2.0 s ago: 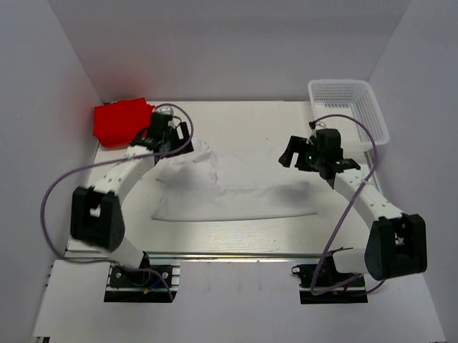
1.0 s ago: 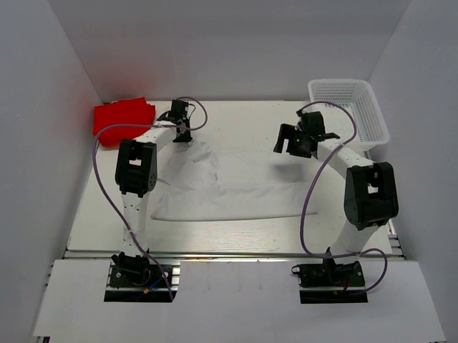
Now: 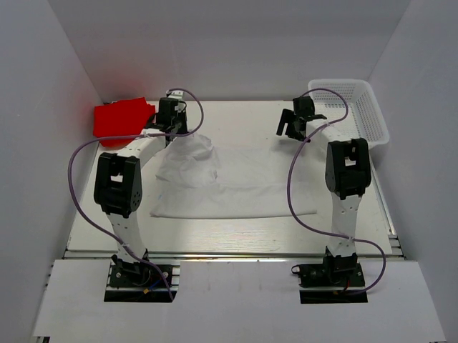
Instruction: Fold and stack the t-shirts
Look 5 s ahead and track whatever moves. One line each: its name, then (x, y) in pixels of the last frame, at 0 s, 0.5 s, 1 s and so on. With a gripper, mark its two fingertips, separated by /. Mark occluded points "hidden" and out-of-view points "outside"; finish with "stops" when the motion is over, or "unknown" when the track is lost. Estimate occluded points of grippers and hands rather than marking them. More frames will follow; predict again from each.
white t-shirt: (232, 182) (232, 182) (232, 183) (234, 187) (234, 192) stops
robot's left gripper: (184, 129)/(184, 129) (184, 130)/(184, 130) (182, 137)/(182, 137) (178, 160)/(178, 160) (173, 186)/(173, 186) (162, 196)/(182, 190) (173, 191)/(192, 186) (187, 188)/(204, 187) (197, 209)/(212, 210) (196, 211)/(213, 212) (167, 186)/(188, 178)
robot's right gripper: (281, 134)/(299, 139) (284, 138)/(302, 143) (294, 144)/(294, 144) (303, 145)/(303, 145) (307, 164)/(307, 164) (306, 177)/(326, 186) (284, 164)/(304, 170) (275, 176)/(292, 182) (274, 174)/(291, 179) (274, 174)/(292, 178) (234, 176)/(253, 170)

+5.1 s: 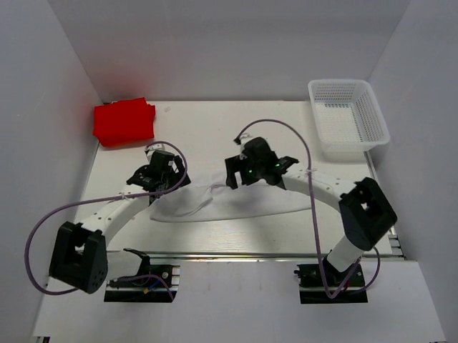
white t-shirt: (235, 195) (235, 195) (234, 194) (234, 192) (234, 192) (241, 182) (232, 172) (227, 166) stops
robot's left gripper: (165, 188)/(186, 179) (162, 194)/(181, 184) (160, 192)/(179, 181) (162, 158)/(183, 150) (189, 189)/(208, 184) (205, 160)/(221, 155) (231, 127)/(245, 125) (237, 124)/(252, 123) (215, 96)/(235, 97) (194, 185)/(215, 185) (189, 184)/(210, 184)
robot's right gripper: (227, 182)/(246, 175) (204, 192)/(222, 184) (221, 194)/(240, 187) (237, 174)/(258, 169) (269, 180)/(289, 182) (260, 190)/(278, 191) (218, 212)/(233, 205) (217, 213)/(233, 203) (243, 207)/(262, 200) (249, 210)/(269, 205) (242, 204)/(261, 199)

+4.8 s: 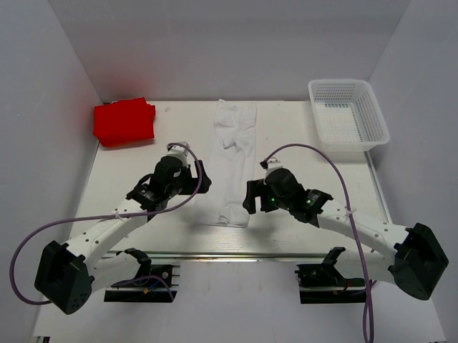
white t-shirt: (228, 166) (228, 166) (227, 166) (227, 170) (226, 173) (226, 173) (226, 175) (225, 177) (226, 171) (227, 158) (227, 153)
robot's left gripper: (188, 181)/(210, 181) (188, 193)/(209, 193) (185, 210)/(204, 210) (200, 214)/(200, 214) (205, 221)/(205, 221) (192, 224)/(211, 223) (200, 232)/(205, 232) (202, 238)/(202, 238) (212, 217)/(212, 217) (210, 171)/(210, 171) (205, 151)/(205, 151)
robot's right gripper: (244, 204)/(263, 199) (241, 205)/(260, 201) (245, 227)/(263, 225) (241, 223)/(244, 223) (244, 222)/(244, 222) (245, 223)/(245, 223) (245, 225)/(245, 225) (247, 227)/(247, 227) (246, 215)/(246, 215) (250, 174)/(250, 174) (251, 157)/(251, 157)

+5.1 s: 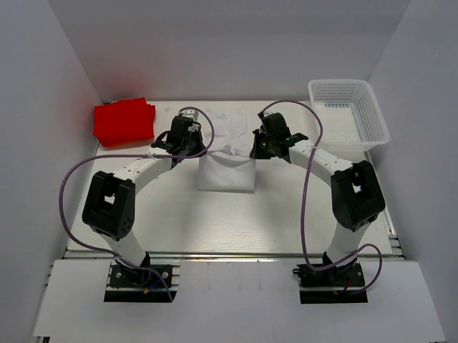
white t-shirt: (227, 152) (226, 150) (225, 149) (225, 148) (225, 148) (225, 148) (225, 145) stops
robot's left gripper: (206, 150)/(206, 150) (203, 146)/(203, 146) (190, 138)/(209, 135) (185, 178)/(204, 176) (194, 174)/(211, 176) (200, 173)/(215, 177) (208, 182)/(222, 187) (209, 179)/(223, 184) (208, 179)/(222, 184) (208, 179)/(222, 185) (205, 182)/(220, 187)
robot's right gripper: (251, 155)/(251, 155) (251, 150)/(251, 150) (243, 140)/(259, 138) (222, 166)/(236, 159) (212, 157)/(225, 151) (213, 139)/(227, 129) (220, 160)/(227, 142) (223, 134)/(235, 119) (228, 126)/(242, 112) (215, 151)/(223, 134) (227, 125)/(241, 112)

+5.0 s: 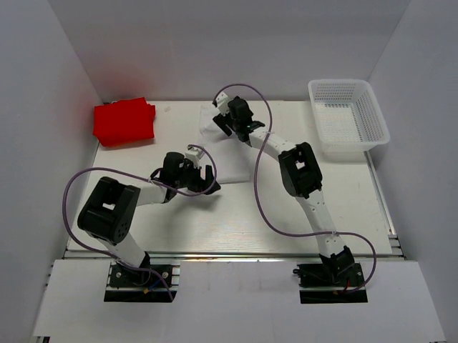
white t-shirt: (223, 145) (221, 148) (222, 148) (222, 148) (224, 152) (226, 175) (227, 182) (225, 180) (224, 170) (222, 165) (222, 164)
robot's left gripper: (205, 182)/(220, 187) (193, 161)/(212, 166) (182, 186)/(202, 186) (188, 186)/(201, 185) (199, 187)/(199, 187) (203, 203)/(203, 203) (199, 184)/(199, 184) (192, 163)/(192, 163) (195, 144)/(195, 144) (184, 134)/(203, 127) (201, 153)/(218, 149)
robot's right gripper: (227, 125)/(241, 112) (238, 118)/(259, 110) (249, 177)/(268, 175) (240, 180)/(254, 181) (246, 185)/(246, 185) (255, 198)/(255, 198) (253, 185)/(253, 185) (250, 169)/(250, 169) (251, 147)/(251, 147) (245, 128)/(255, 132) (229, 148)/(239, 149)

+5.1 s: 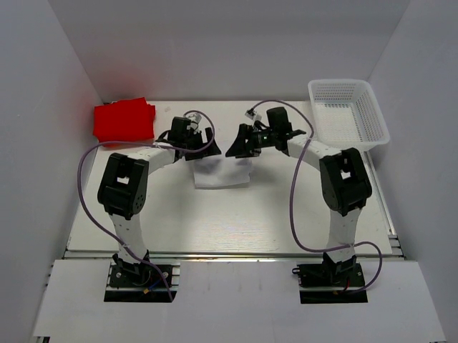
white t-shirt: (222, 164) (226, 165) (226, 166) (227, 166) (230, 166) (225, 160) (206, 150) (185, 132) (163, 105) (146, 107) (138, 109)
robot's left gripper: (203, 156)/(220, 152) (206, 161)/(222, 159) (198, 142)/(216, 143) (188, 168)/(208, 167) (204, 166)/(219, 166) (218, 164)/(218, 164) (201, 142)/(201, 142) (170, 112)/(170, 112) (148, 82)/(148, 82) (127, 92)/(127, 92) (111, 99)/(115, 99)
robot's right gripper: (226, 154)/(235, 156) (240, 170)/(246, 176) (248, 154)/(259, 153) (270, 175)/(286, 171) (280, 176)/(298, 173) (282, 177)/(302, 174) (284, 176)/(303, 174) (283, 177)/(303, 175) (281, 174)/(301, 172) (278, 168)/(298, 167) (277, 162)/(296, 160)

